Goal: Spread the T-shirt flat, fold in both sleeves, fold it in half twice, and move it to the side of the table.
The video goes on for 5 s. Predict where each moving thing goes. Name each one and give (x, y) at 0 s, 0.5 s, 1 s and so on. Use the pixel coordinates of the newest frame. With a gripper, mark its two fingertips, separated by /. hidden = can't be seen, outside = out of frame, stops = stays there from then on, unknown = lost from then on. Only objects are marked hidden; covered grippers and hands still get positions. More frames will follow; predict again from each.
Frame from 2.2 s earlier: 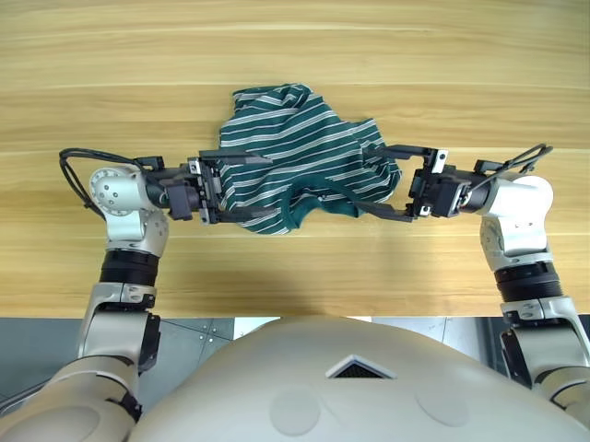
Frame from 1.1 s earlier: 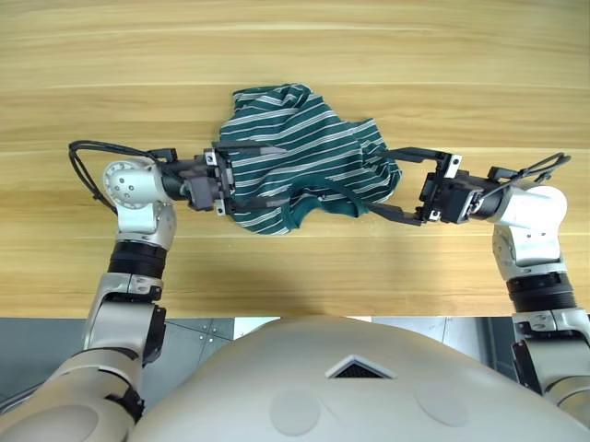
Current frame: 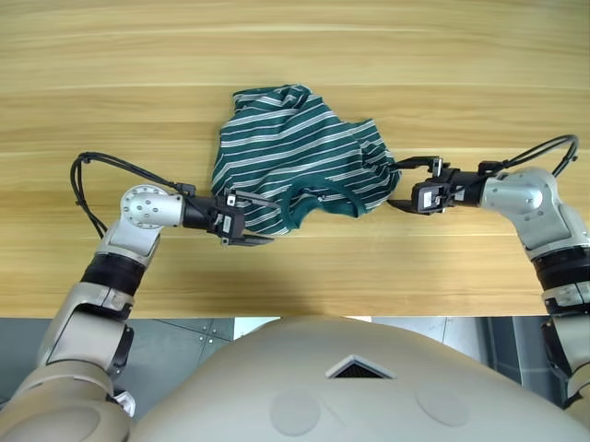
green striped T-shirt: (299, 160) (299, 160) (299, 160) (292, 136) (284, 78) (287, 120) (307, 177) (329, 53) (317, 20) (313, 86) (318, 138)
left gripper: (280, 205)/(275, 239) (268, 193)/(262, 227) (258, 197)/(254, 221) (243, 135)/(241, 145) (183, 40)/(183, 45) (120, 0)/(120, 6) outside outside outside (251, 177)/(251, 187) (252, 199)/(249, 218)
right gripper: (388, 166)/(385, 201) (385, 181)/(383, 200) (381, 192)/(381, 197) (396, 152)/(395, 156) (411, 111)/(410, 115) outside outside outside outside (401, 179)/(400, 189) (408, 176)/(403, 202)

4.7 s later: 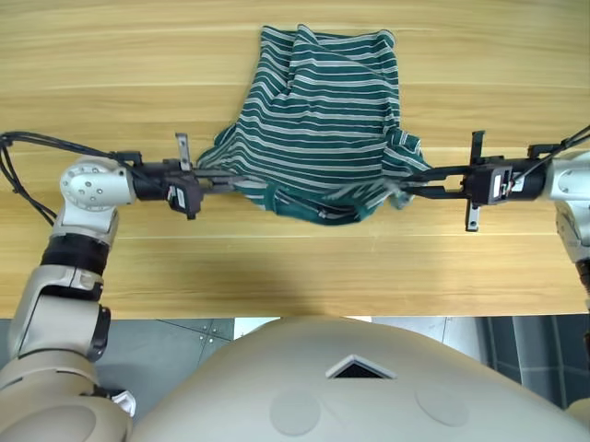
green striped T-shirt: (318, 131) (318, 142) (318, 145) (318, 145) (319, 145) (325, 145) (328, 158) (320, 170) (317, 175) (318, 172) (319, 169)
left gripper: (251, 177)/(251, 187) (252, 214)/(248, 238) (232, 169)/(232, 191) (227, 155)/(227, 163) (228, 164)/(228, 168) (223, 175)/(223, 179) (227, 192)/(227, 196) (217, 199)/(217, 203) (215, 189)/(215, 192) (236, 174)/(236, 178) (251, 168)/(251, 172)
right gripper: (401, 179)/(400, 189) (413, 174)/(405, 211) (421, 156)/(417, 181) (419, 163)/(418, 170) (418, 168)/(418, 172) (439, 167)/(439, 171) (448, 187)/(447, 190) (467, 197)/(466, 199) (446, 143)/(445, 146) (395, 84)/(394, 87) (357, 70)/(355, 73)

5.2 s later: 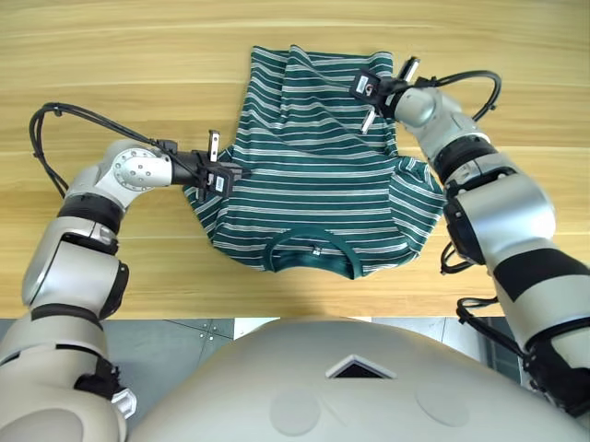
green striped T-shirt: (318, 169) (317, 171) (316, 174) (317, 178) (323, 182) (323, 182) (321, 186) (320, 192) (317, 199) (313, 210) (311, 211)
left gripper: (252, 171)/(252, 175) (252, 175)/(252, 179) (250, 179)/(250, 183) (249, 183)/(249, 187) (251, 183)/(251, 187) (252, 182)/(252, 186) (253, 182)/(253, 186) (253, 181)/(253, 185) (248, 198)/(248, 202) (244, 204)/(244, 208) (251, 158)/(251, 162)
right gripper: (353, 90)/(351, 93) (435, 78)/(433, 81) (386, 91)/(385, 94) (378, 104)/(376, 107) (449, 97)/(447, 100) (404, 102)/(402, 105) (421, 115)/(419, 118) (481, 110)/(478, 111) (414, 104)/(412, 107) (363, 161)/(363, 166) (378, 190)/(378, 195)

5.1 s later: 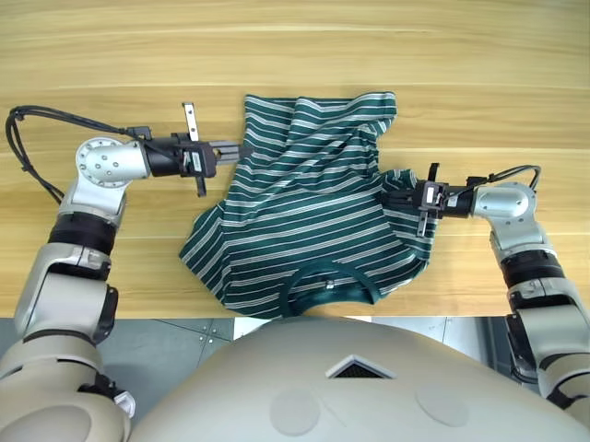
green striped T-shirt: (311, 211) (317, 208) (310, 204) (299, 197) (300, 199) (300, 199) (308, 194) (321, 186) (321, 186) (322, 187) (317, 189)
left gripper: (253, 149)/(253, 153) (275, 119)/(275, 122) (256, 113)/(257, 116) (224, 106)/(226, 109) (235, 67)/(237, 70) (250, 103)/(251, 106) (263, 128)/(264, 132) (257, 139)/(257, 145) (229, 162)/(229, 174) (205, 195)/(203, 215) (195, 196)/(193, 216)
right gripper: (381, 196)/(381, 201) (385, 200)/(384, 203) (381, 206)/(381, 210) (380, 213)/(380, 216) (372, 211)/(372, 215) (351, 145)/(349, 148) (355, 102)/(353, 105) (373, 66)/(371, 68) (372, 20)/(368, 22) (392, 18)/(389, 21) (394, 20)/(390, 22)

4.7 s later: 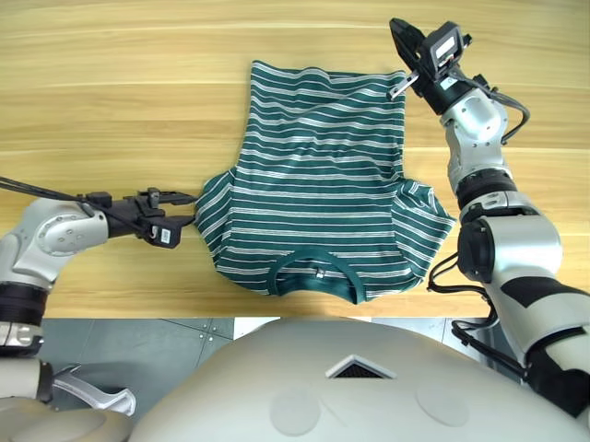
left gripper: (199, 199)/(196, 218) (193, 194)/(190, 214) (184, 207)/(182, 226) (178, 212)/(175, 231) (182, 206)/(178, 223) (184, 212)/(182, 218) (192, 197)/(191, 200) (232, 197)/(231, 201) (256, 202)/(255, 205) (263, 204)/(261, 211) (262, 193)/(258, 220)

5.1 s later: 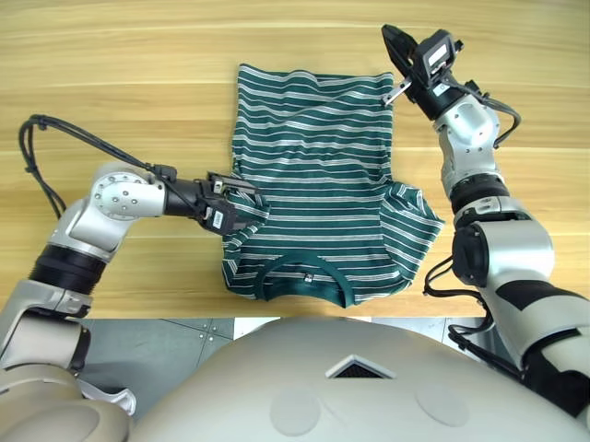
left gripper: (262, 191)/(257, 222) (248, 196)/(241, 245) (246, 203)/(238, 262) (255, 211)/(243, 270) (253, 193)/(248, 253) (256, 183)/(254, 242) (262, 176)/(258, 237) (261, 173)/(260, 234) (263, 172)/(262, 232) (265, 170)/(264, 229) (267, 168)/(266, 227)
right gripper: (385, 25)/(382, 28) (385, 24)/(382, 27) (386, 24)/(382, 27) (387, 23)/(383, 26) (440, 131)/(431, 150) (462, 192)/(455, 214) (444, 216)/(440, 235) (434, 220)/(434, 230) (430, 214)/(431, 221) (427, 206)/(427, 213) (423, 198)/(424, 204)

